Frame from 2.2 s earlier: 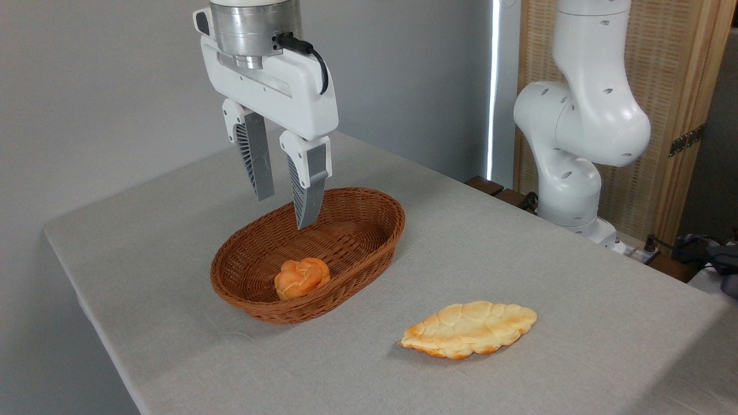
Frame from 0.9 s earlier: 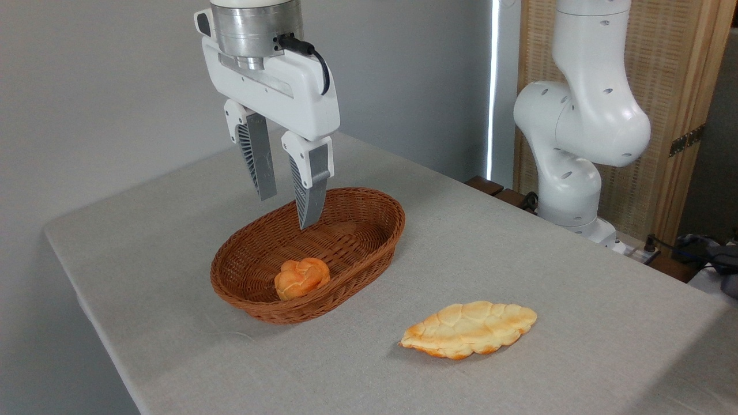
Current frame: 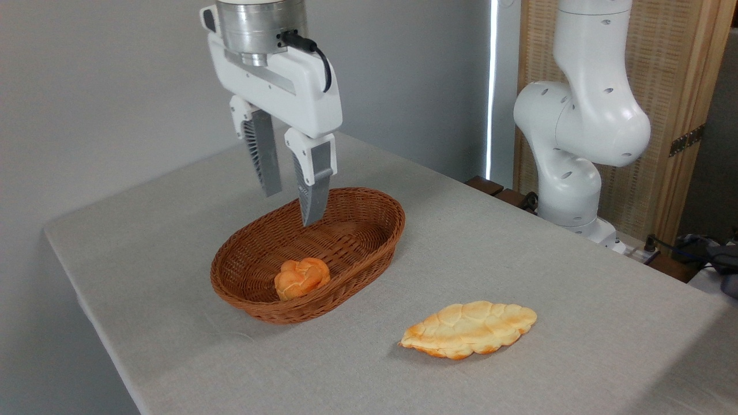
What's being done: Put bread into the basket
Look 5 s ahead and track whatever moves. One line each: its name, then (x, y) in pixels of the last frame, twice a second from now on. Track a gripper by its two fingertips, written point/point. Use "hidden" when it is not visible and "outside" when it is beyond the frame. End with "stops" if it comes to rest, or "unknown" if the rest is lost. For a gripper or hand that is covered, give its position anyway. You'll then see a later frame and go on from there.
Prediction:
robot gripper: (274, 194)/(312, 222) (331, 184)/(366, 217) (392, 220)/(428, 255) (419, 253)/(447, 285) (446, 285)/(467, 315) (464, 309)/(479, 338) (467, 316)/(480, 347) (470, 322)/(482, 353) stops

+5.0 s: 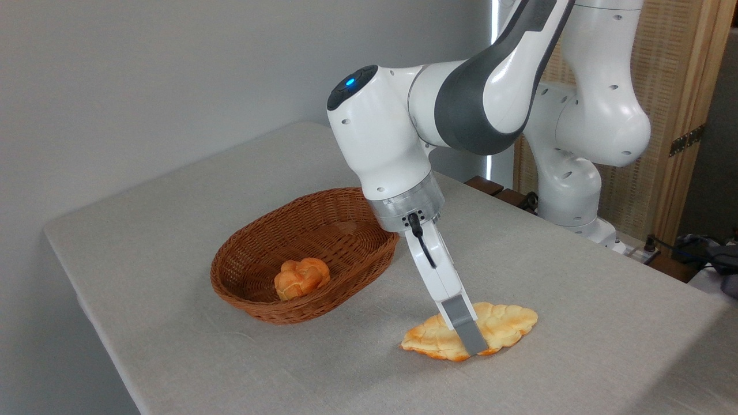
long pale yellow bread: (469, 331) (464, 329) (438, 303) (393, 259) (343, 212) (317, 200) (309, 209) (309, 210) (311, 217) (323, 250) (323, 250)
robot gripper: (467, 323)/(480, 352) (461, 324)/(472, 345) (434, 297)/(448, 317) (388, 253)/(406, 271) (337, 208)/(357, 223) (310, 196)/(332, 209) (299, 203)/(325, 218) (296, 199)/(329, 222) (296, 199)/(329, 222) (295, 199)/(329, 222) (261, 184)/(304, 212)

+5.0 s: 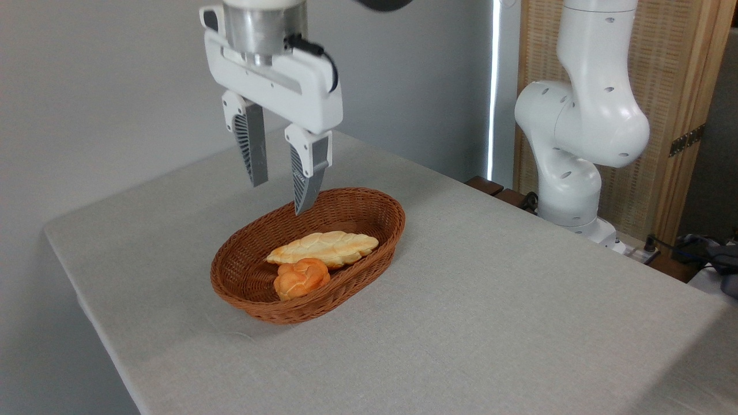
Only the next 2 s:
robot gripper: (261, 184)/(304, 212) (260, 190)/(303, 219) (257, 196)/(299, 225) stops

